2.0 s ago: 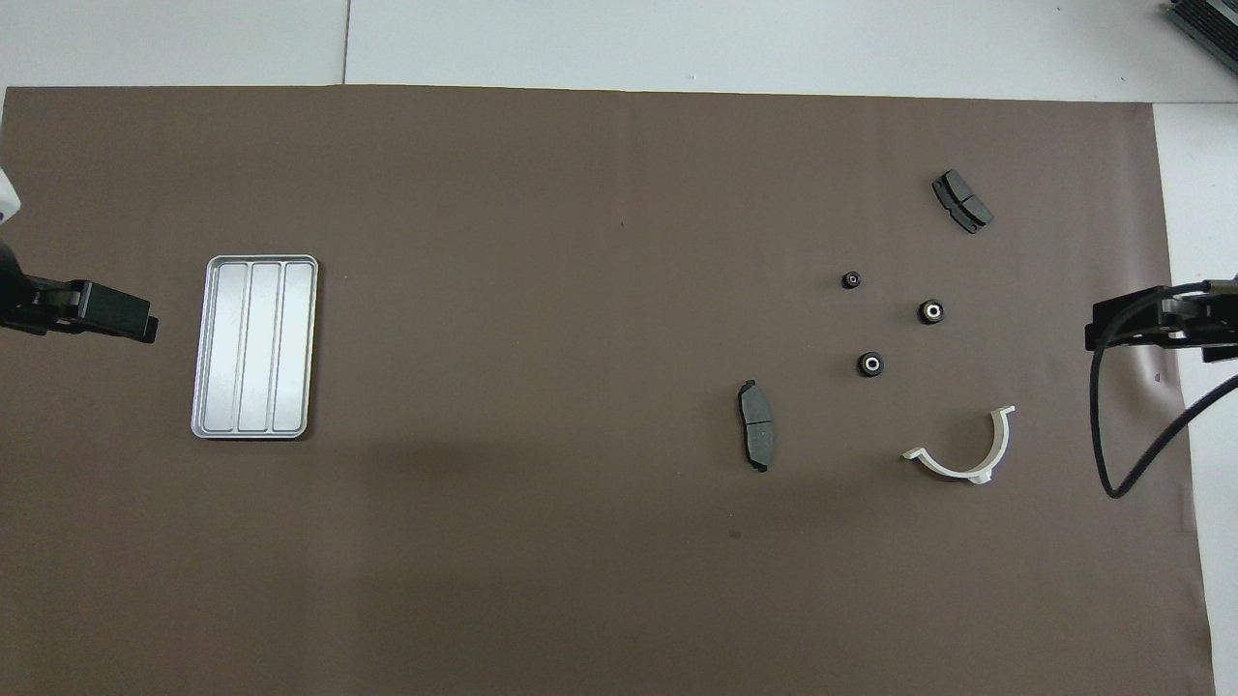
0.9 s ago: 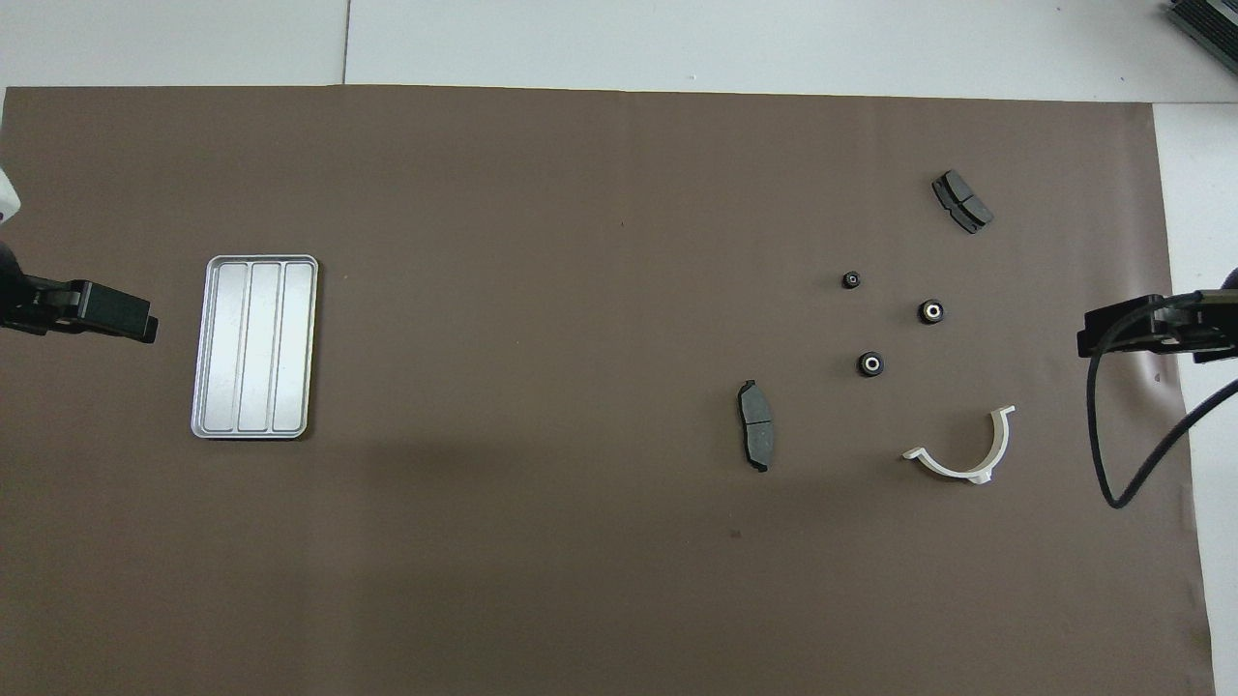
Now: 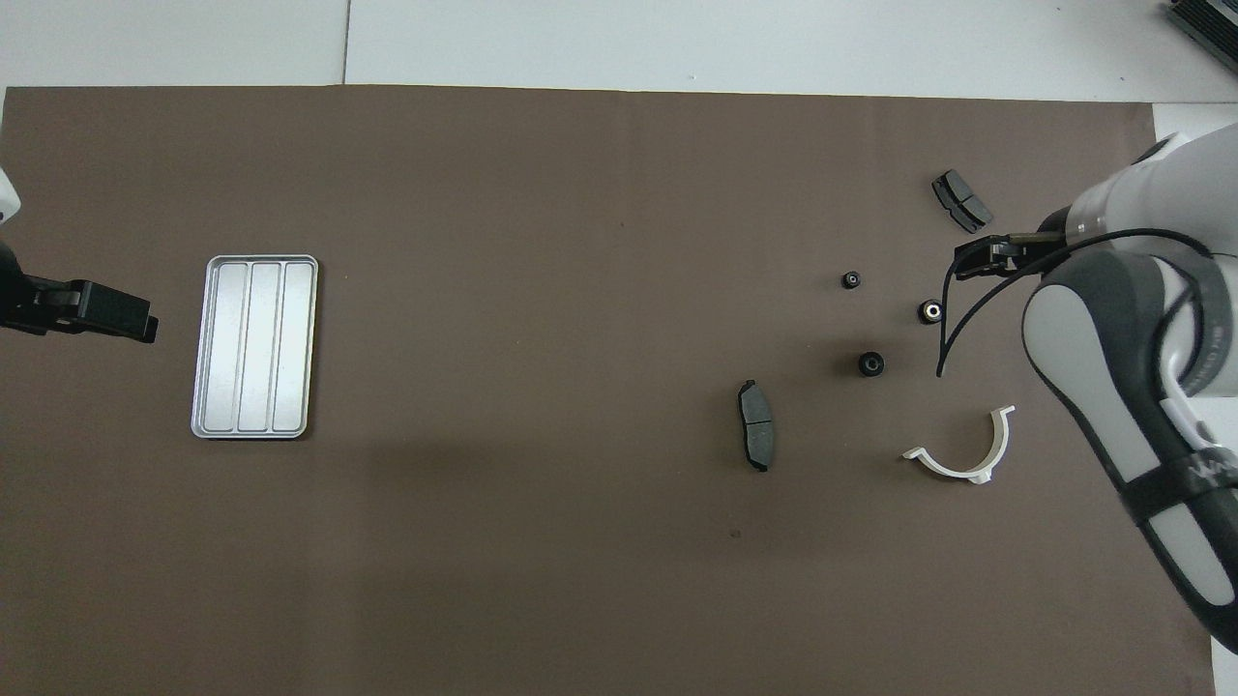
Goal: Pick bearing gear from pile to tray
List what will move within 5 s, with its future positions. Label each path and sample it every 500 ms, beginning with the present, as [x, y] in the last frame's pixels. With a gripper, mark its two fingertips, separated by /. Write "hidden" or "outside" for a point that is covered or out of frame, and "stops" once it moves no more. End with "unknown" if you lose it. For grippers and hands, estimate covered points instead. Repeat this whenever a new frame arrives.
black bearing gear: [930, 311] [930, 311] [930, 311] [930, 311] hidden hidden hidden hidden hidden [600, 275] [600, 275]
robot's left gripper: [142, 328]/[38, 322] [142, 328]/[38, 322] [142, 328]/[38, 322] [142, 328]/[38, 322] [142, 328]/[38, 322] [142, 328]/[38, 322] [142, 328]/[38, 322] [142, 328]/[38, 322] [142, 331]/[39, 325] [214, 295]/[114, 280] [414, 270]/[327, 251]
robot's right gripper: [1044, 273]/[964, 271] [981, 307]/[913, 307] [964, 320]/[910, 322] [957, 317]/[913, 318] [947, 312]/[923, 312] [931, 286]/[906, 283] [767, 260]/[740, 253] [620, 277]/[597, 268] [617, 283]/[583, 270] [708, 265]/[639, 243] [878, 292]/[806, 299]

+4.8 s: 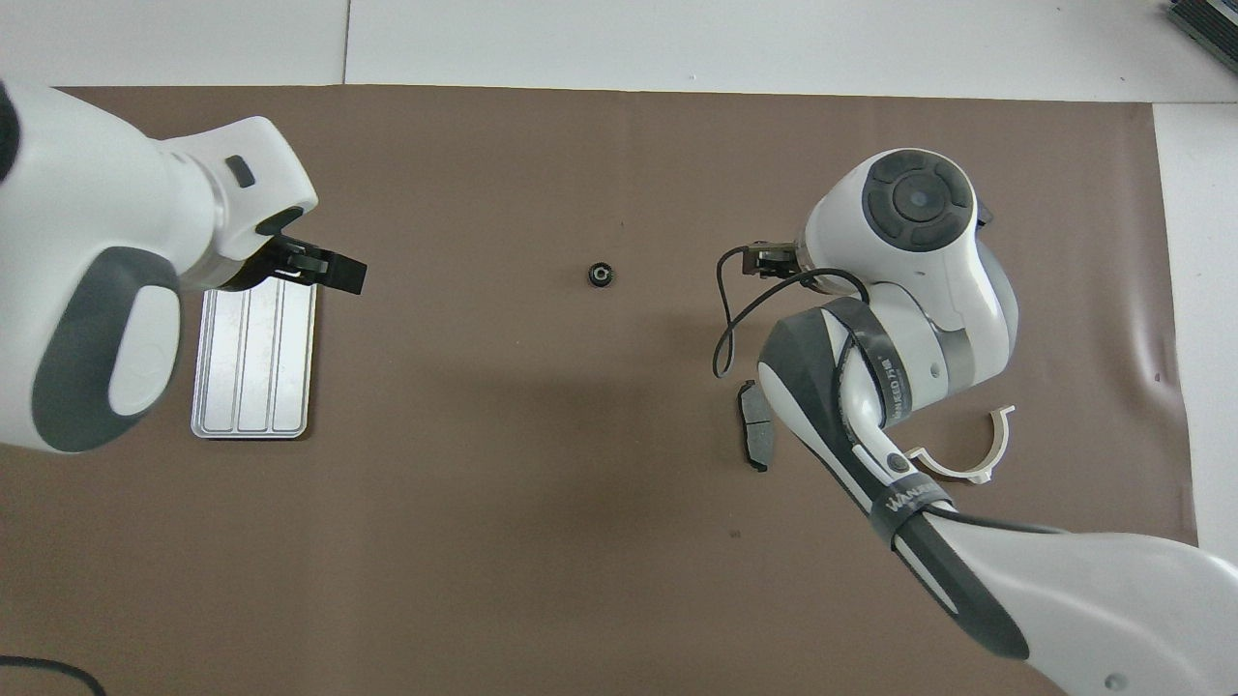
robot's left gripper: [344, 274]/[252, 251] [503, 262]/[422, 255] [593, 247]/[522, 251] [618, 261]/[551, 265] [639, 268]/[576, 273] [630, 270]/[586, 276] [594, 257]/[571, 260] [522, 258]/[497, 261] [359, 305]/[332, 303] [236, 340]/[209, 338] [245, 363]/[220, 364]
robot's right gripper: [842, 274]/[767, 269] [897, 328]/[832, 344] [897, 364]/[854, 378] [896, 364]/[861, 375] [890, 365]/[861, 373] [887, 362]/[864, 368] [893, 309]/[867, 309] [789, 278]/[762, 273] [660, 267]/[635, 260] [625, 266]/[595, 259] [713, 245]/[646, 226]

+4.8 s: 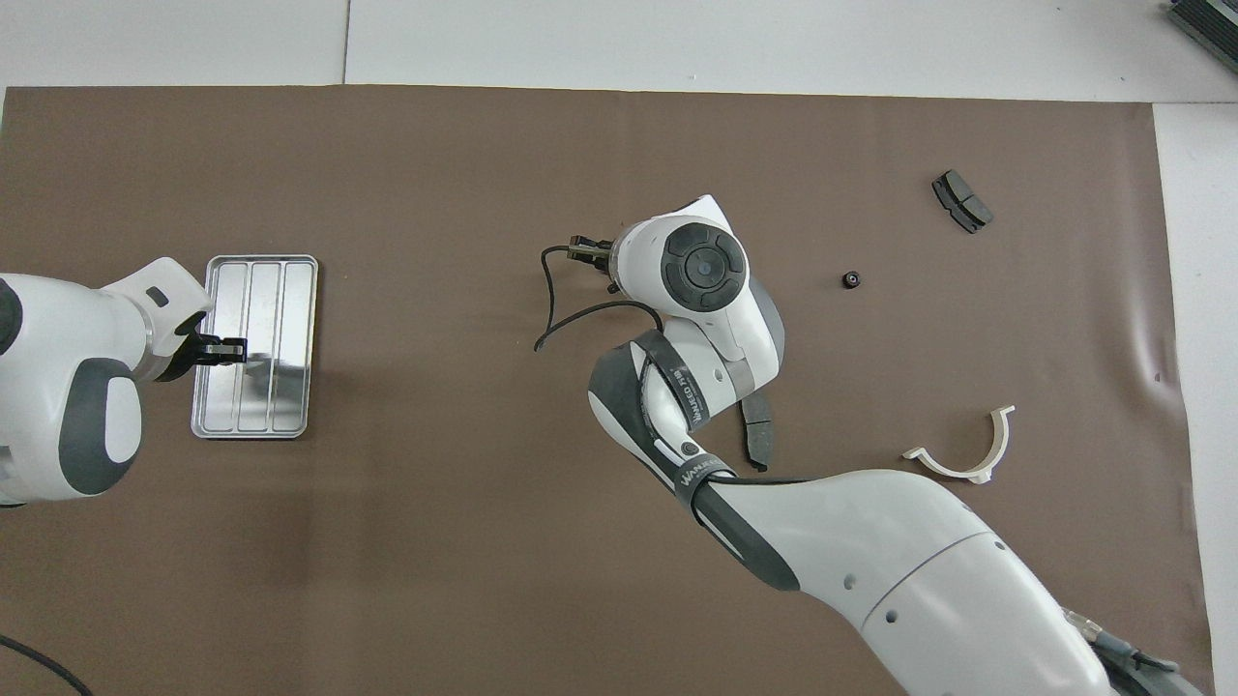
robot's left gripper: [236, 350]/[210, 350] [245, 369]/[217, 370] [261, 323]/[186, 322] [371, 278]/[296, 269] [522, 245]/[451, 241] [583, 241]/[514, 239] [599, 243]/[530, 241] [629, 238]/[563, 241] [643, 247]/[586, 252] [618, 250]/[593, 252] [572, 243]/[546, 246]
robot's right gripper: [649, 265]/[594, 252] [817, 235]/[745, 225] [916, 253]/[848, 261] [877, 274]/[822, 282] [866, 281]/[835, 286] [857, 283]/[841, 286] [860, 273]/[844, 274] [866, 255]/[849, 252] [816, 255]/[798, 252] [820, 251]/[803, 247] [778, 251]/[761, 246]

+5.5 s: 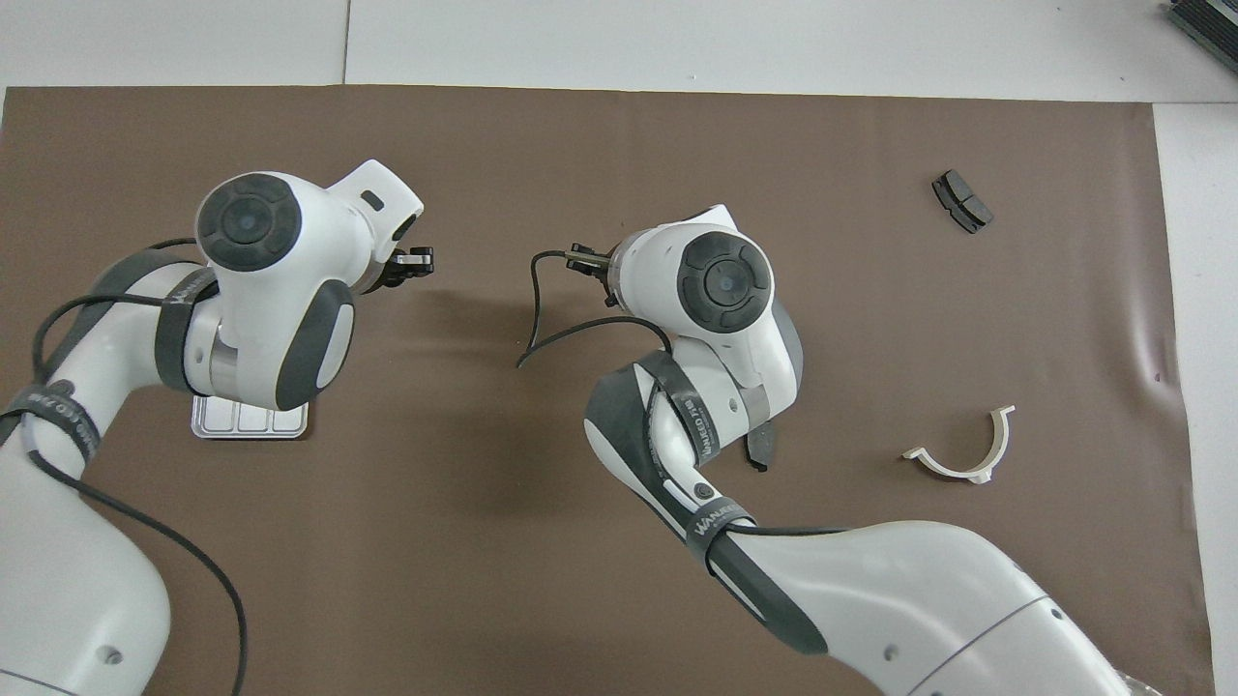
robot's left gripper: [407, 265]/[379, 266] [256, 269]/[227, 271] [252, 281]/[225, 283] [270, 276]/[213, 280] [357, 252]/[283, 245] [497, 237]/[424, 230] [586, 229]/[516, 226] [600, 229]/[531, 228] [616, 254]/[559, 255] [605, 268]/[566, 269] [580, 272]/[564, 273]
robot's right gripper: [621, 273]/[604, 268] [603, 276]/[572, 269] [719, 227]/[651, 211] [949, 209]/[867, 194] [1104, 293]/[1016, 276] [1217, 331]/[1117, 315] outside/[1139, 310] [1227, 324]/[1115, 315] stops

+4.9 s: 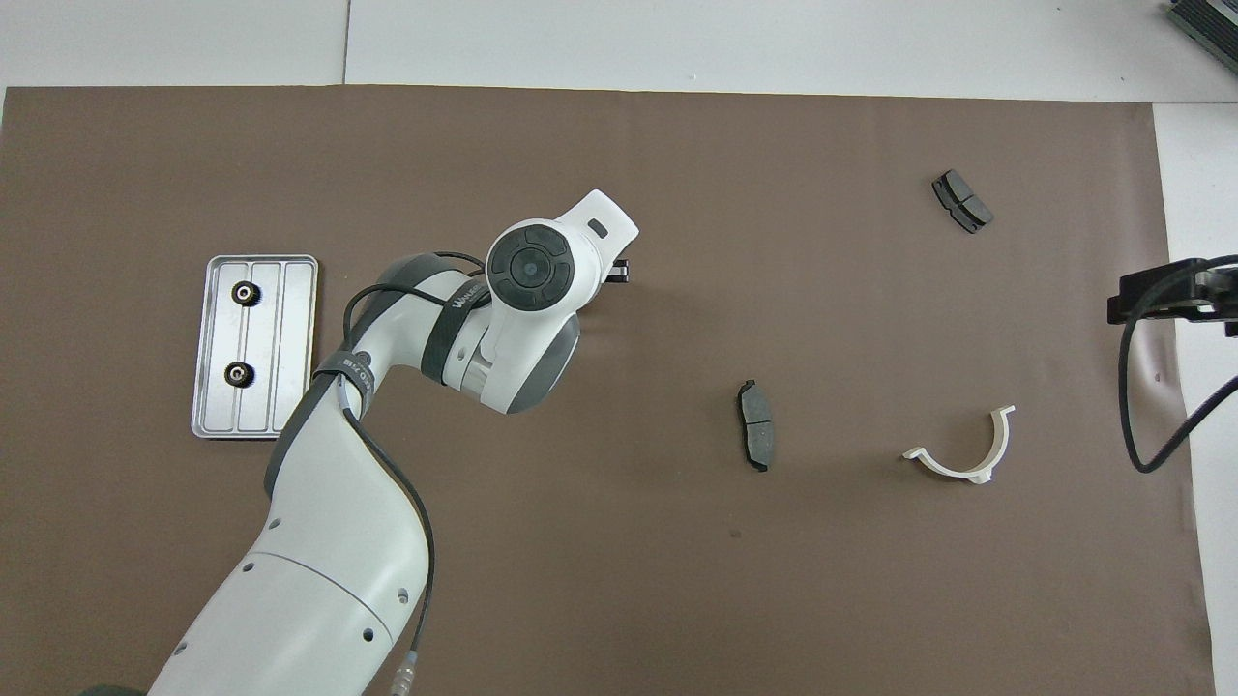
robot's left gripper: [588, 268]/[571, 268] [509, 285]/[491, 287] [352, 319]/[333, 320] [264, 324]/[246, 324] [272, 335]/[252, 336] [289, 329]/[235, 330] [255, 320]/[177, 311] [144, 288]/[50, 275] [102, 293]/[3, 278] [115, 320]/[18, 303] [121, 323]/[24, 305]
robot's right gripper: [1228, 323]/[1117, 311] [1227, 323]/[1116, 311] [1227, 325]/[1115, 314] [1226, 330]/[1115, 319] [1226, 332]/[1115, 321] [1219, 346]/[1109, 335] [1231, 340]/[1122, 336] stops

